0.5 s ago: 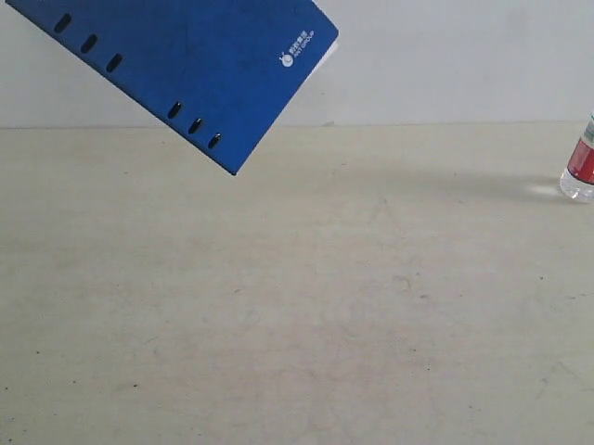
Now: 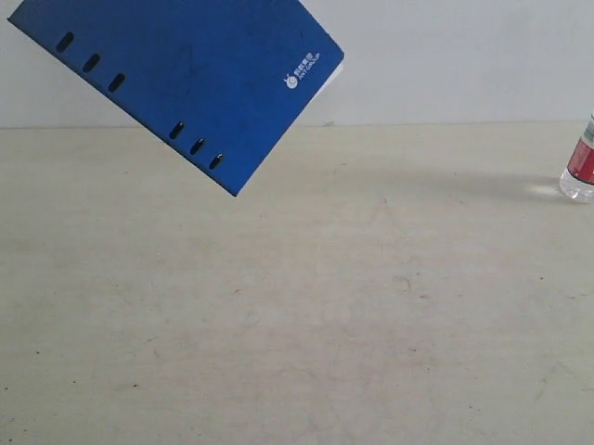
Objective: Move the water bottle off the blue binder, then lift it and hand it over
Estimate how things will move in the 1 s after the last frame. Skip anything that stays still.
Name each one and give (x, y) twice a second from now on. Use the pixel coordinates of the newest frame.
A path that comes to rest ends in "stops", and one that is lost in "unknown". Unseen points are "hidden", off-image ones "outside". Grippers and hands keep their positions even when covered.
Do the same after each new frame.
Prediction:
blue binder: (191, 71) (213, 71) (199, 67)

